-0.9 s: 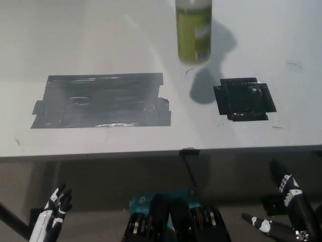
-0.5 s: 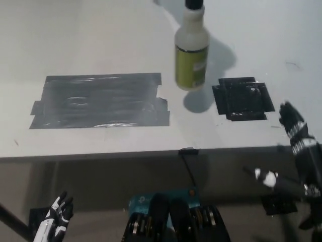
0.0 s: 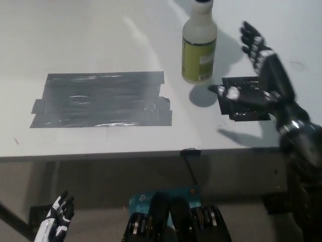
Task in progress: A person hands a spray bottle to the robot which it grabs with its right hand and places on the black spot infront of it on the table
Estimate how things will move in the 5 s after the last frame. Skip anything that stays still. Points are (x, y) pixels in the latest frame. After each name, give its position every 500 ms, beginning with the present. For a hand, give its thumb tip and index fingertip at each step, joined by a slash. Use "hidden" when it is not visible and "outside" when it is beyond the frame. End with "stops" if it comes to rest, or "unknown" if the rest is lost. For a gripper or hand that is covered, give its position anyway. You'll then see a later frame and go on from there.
spray bottle with green label: (200, 36) (200, 33) (196, 35) (189, 30) (204, 34) (235, 39) (247, 56) (246, 65) (242, 68) (240, 70) (239, 70)
left robot hand: (64, 202)/(67, 191) (65, 198)/(67, 187) (65, 195)/(67, 184) (65, 194)/(68, 184) (65, 196)/(67, 185) (65, 196)/(67, 185) (64, 196)/(67, 184) (60, 199)/(67, 184) (59, 200)/(66, 184) (62, 199)/(66, 184) (63, 194)/(66, 181)
right robot hand: (208, 88)/(245, 22) (181, 68)/(217, 21) (170, 54)/(210, 11) (166, 42)/(197, 14) (180, 46)/(210, 27) (211, 47)/(241, 33) (223, 64)/(250, 51) (222, 74)/(249, 60) (218, 102)/(253, 71) (241, 103)/(277, 61) (280, 116)/(315, 78)

